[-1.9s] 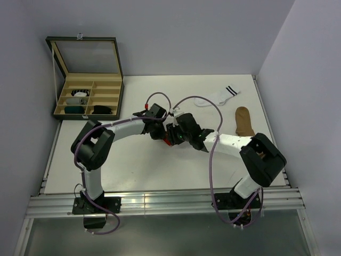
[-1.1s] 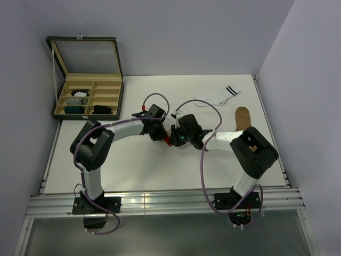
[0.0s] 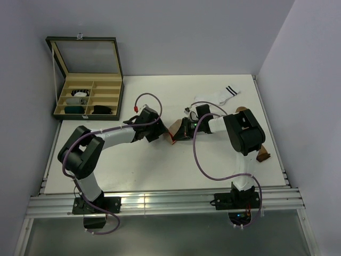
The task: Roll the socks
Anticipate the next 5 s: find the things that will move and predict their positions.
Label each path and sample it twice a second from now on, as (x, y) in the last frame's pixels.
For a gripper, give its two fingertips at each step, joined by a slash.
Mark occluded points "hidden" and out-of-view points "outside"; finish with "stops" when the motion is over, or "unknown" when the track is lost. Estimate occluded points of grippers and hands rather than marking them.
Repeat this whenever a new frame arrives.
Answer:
robot's left gripper: (158, 137)/(168, 131) (161, 136)/(168, 131) (162, 135)/(169, 131) (164, 134)/(167, 132) (164, 133)/(168, 131) (165, 133)/(168, 132) (163, 134)/(169, 131) (150, 137)/(160, 129) (157, 137)/(165, 131) (162, 135)/(164, 135) (163, 134)/(164, 133)
robot's right gripper: (173, 140)/(173, 140) (174, 139)/(174, 139) (173, 139)/(173, 139) (173, 138)/(175, 139) (169, 138)/(177, 135) (167, 142)/(173, 139) (169, 140)/(169, 140) (168, 140)/(168, 140) (168, 143)/(168, 143) (169, 142)/(169, 142) (168, 134)/(174, 131)

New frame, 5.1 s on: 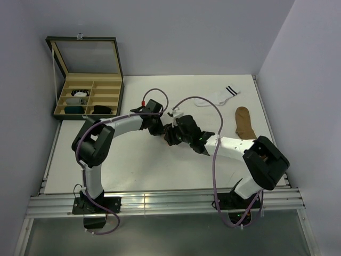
robot's left gripper: (163, 134)/(164, 133) (163, 134)/(165, 133) (164, 134)/(165, 133) (164, 134)/(165, 133) (162, 134)/(166, 133) (149, 134)/(161, 127) (153, 137)/(163, 129) (156, 136)/(165, 130) (161, 134)/(164, 131) stops
robot's right gripper: (165, 137)/(172, 134) (166, 145)/(172, 140) (166, 143)/(173, 138) (164, 142)/(171, 137) (168, 140)/(168, 140) (167, 140)/(168, 139) (167, 139)/(168, 139) (168, 139)/(168, 140) (169, 138)/(172, 139) (167, 137)/(174, 134) (165, 142)/(172, 137)

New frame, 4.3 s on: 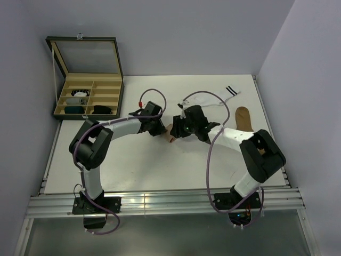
beige sock with red trim: (169, 133) (167, 132) (165, 132) (163, 132) (159, 136) (161, 137) (162, 137) hidden hidden hidden (160, 136)
robot's left gripper: (161, 133)/(165, 131) (162, 133)/(166, 131) (161, 132)/(165, 130) (149, 132)/(160, 126) (148, 138)/(157, 131) (153, 139)/(157, 136) (157, 136)/(161, 134) (157, 136)/(162, 134) (156, 136)/(164, 132) (144, 134)/(156, 126) (149, 139)/(159, 132)
robot's right gripper: (170, 133)/(176, 132) (166, 141)/(172, 137) (168, 138)/(169, 138) (165, 138)/(165, 138) (162, 142)/(163, 142) (163, 142)/(163, 142) (163, 136)/(170, 133) (160, 144)/(168, 138) (165, 141)/(165, 141) stops

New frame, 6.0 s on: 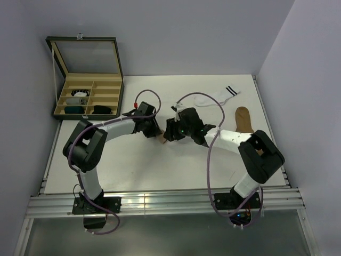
beige sock with red trim: (161, 137) hidden (160, 133) (155, 132) (156, 134) (157, 137) (158, 136) (160, 134) (160, 134) (158, 135) (150, 133)
robot's left gripper: (156, 135)/(161, 133) (158, 134)/(163, 132) (158, 134)/(164, 132) (147, 131)/(158, 125) (140, 136)/(150, 127) (147, 140)/(156, 132) (152, 136)/(160, 130) (159, 133)/(163, 130) (158, 133)/(161, 131) (157, 134)/(161, 132) (147, 132)/(152, 131)
robot's right gripper: (164, 136)/(171, 133) (159, 143)/(167, 137) (165, 141)/(165, 141) (162, 141)/(162, 141) (163, 142)/(163, 142) (161, 144)/(161, 144) (159, 144)/(159, 144) (161, 141)/(161, 141) (162, 133)/(168, 131) (166, 129)/(170, 128) (172, 129)/(176, 128)

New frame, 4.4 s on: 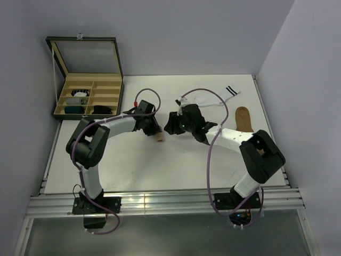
beige sock with red trim: (159, 135) (152, 135) (129, 119) hidden hidden hidden hidden hidden hidden (109, 101) (109, 101)
robot's left gripper: (157, 134)/(161, 132) (150, 132)/(154, 132) (128, 113)/(132, 115) (110, 91)/(114, 94) (105, 95)/(107, 99) (105, 98)/(108, 102) (106, 98)/(108, 102) (106, 99)/(108, 103) (107, 98)/(109, 103) (109, 97)/(112, 104) (107, 93)/(112, 104)
robot's right gripper: (165, 128)/(171, 127) (171, 129)/(175, 129) (177, 125)/(181, 124) (181, 127)/(189, 124) (180, 123)/(191, 121) (180, 126)/(190, 124) (179, 127)/(189, 125) stops

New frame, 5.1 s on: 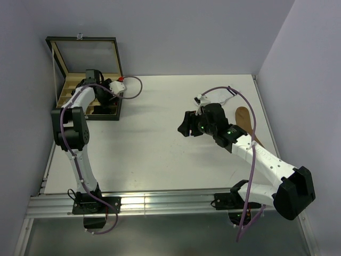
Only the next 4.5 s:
robot's left gripper: (106, 93)/(112, 104) (108, 94)/(113, 103) (108, 88)/(110, 90) (111, 100)/(112, 100) (109, 98)/(111, 99) (105, 89)/(108, 91) (105, 92)/(108, 94) (110, 96)/(112, 97) (106, 98)/(109, 98) (106, 99)/(108, 100)

